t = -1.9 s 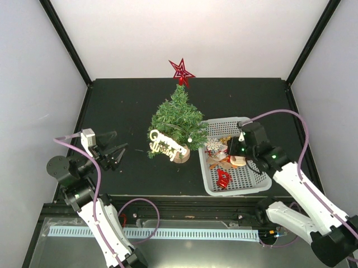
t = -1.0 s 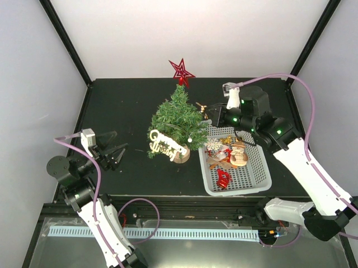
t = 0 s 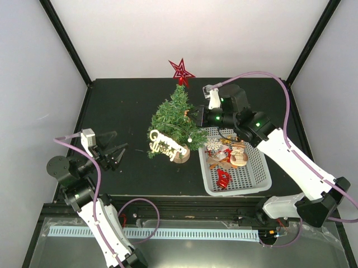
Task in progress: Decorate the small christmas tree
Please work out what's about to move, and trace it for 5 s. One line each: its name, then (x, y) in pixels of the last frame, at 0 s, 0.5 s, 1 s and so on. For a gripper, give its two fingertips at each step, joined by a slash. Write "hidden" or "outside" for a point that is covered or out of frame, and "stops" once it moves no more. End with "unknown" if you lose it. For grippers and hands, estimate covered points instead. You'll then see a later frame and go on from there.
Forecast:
red berry sprig: (210, 152) (210, 152) (210, 152) hidden hidden hidden hidden hidden (220, 142) (222, 131) (200, 123)
robot's right gripper: (188, 114)/(188, 114) (188, 113)/(193, 113) (201, 116)/(208, 116) (215, 154)/(222, 155) (208, 152)/(213, 153) (207, 150)/(211, 150) (208, 150)/(209, 151) (211, 148)/(212, 148) (215, 145)/(215, 145) (227, 133)/(227, 133) (200, 124)/(201, 124)

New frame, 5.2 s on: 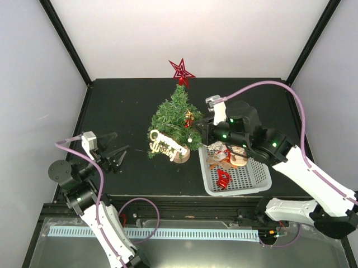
red berry sprig: (189, 122) (180, 120) stops
robot's left gripper: (115, 134)/(128, 147) (115, 134)/(128, 147) (115, 135)/(128, 147) (115, 135)/(128, 147) (115, 135)/(128, 148) (114, 135)/(128, 147) (112, 134)/(126, 146) (109, 133)/(123, 143) (102, 127)/(115, 132) stops
robot's right gripper: (193, 124)/(193, 124) (183, 121)/(184, 120) (178, 121)/(179, 121) (180, 122)/(186, 119) (187, 121)/(190, 120) (215, 137)/(222, 137) (219, 155)/(226, 156) (222, 154)/(229, 156) (220, 150)/(225, 153) (217, 146)/(222, 150) (217, 145)/(223, 149)

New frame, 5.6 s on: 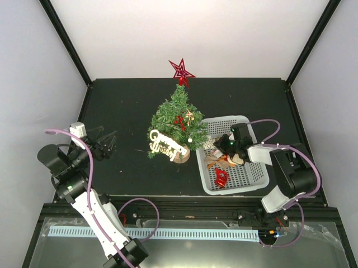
silver berry sprig: (215, 151) (217, 151) (221, 140) (211, 137) (191, 139) (170, 142) (152, 146) (140, 146) (133, 144) (129, 140) (135, 125)
robot's left gripper: (102, 128)/(116, 133) (103, 129)/(118, 135) (104, 129)/(118, 135) (112, 129)/(128, 141) (118, 128)/(133, 141) (124, 130)/(134, 143) (135, 140)/(137, 153) (136, 141)/(137, 153) (136, 144)/(137, 149) (136, 147)/(136, 147) (135, 130)/(135, 130)
robot's right gripper: (214, 144)/(215, 144) (218, 146)/(218, 146) (221, 135)/(221, 135) (231, 136)/(231, 136) (223, 134)/(223, 134) (176, 137)/(176, 137) (149, 132)/(149, 132) (136, 134)/(136, 134) (127, 135)/(127, 135) (124, 137)/(128, 134) (142, 134)/(158, 123)

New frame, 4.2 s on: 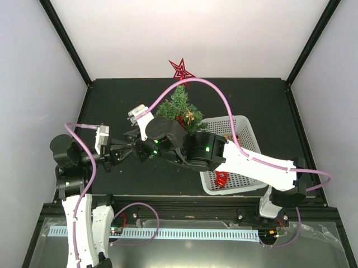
silver berry sprig: (130, 142) (128, 138) (141, 114) (143, 104) (150, 102) hidden hidden hidden hidden hidden hidden
robot's left gripper: (136, 146)/(136, 147) (136, 145)/(136, 145) (145, 123)/(145, 123) (145, 113)/(145, 113) (151, 109)/(151, 109) (164, 115)/(164, 115) (164, 114)/(166, 119) (158, 109)/(162, 117) (156, 108)/(161, 117) (149, 105)/(156, 115) (131, 99)/(143, 113)
robot's right gripper: (126, 135)/(126, 135) (125, 140)/(138, 130) (166, 132)/(181, 121) (209, 132)/(224, 124) (198, 133)/(215, 125) (201, 132)/(218, 125) (201, 133)/(218, 126) (203, 133)/(220, 126) (204, 133)/(221, 127) (207, 135)/(223, 129) (209, 138)/(231, 130)

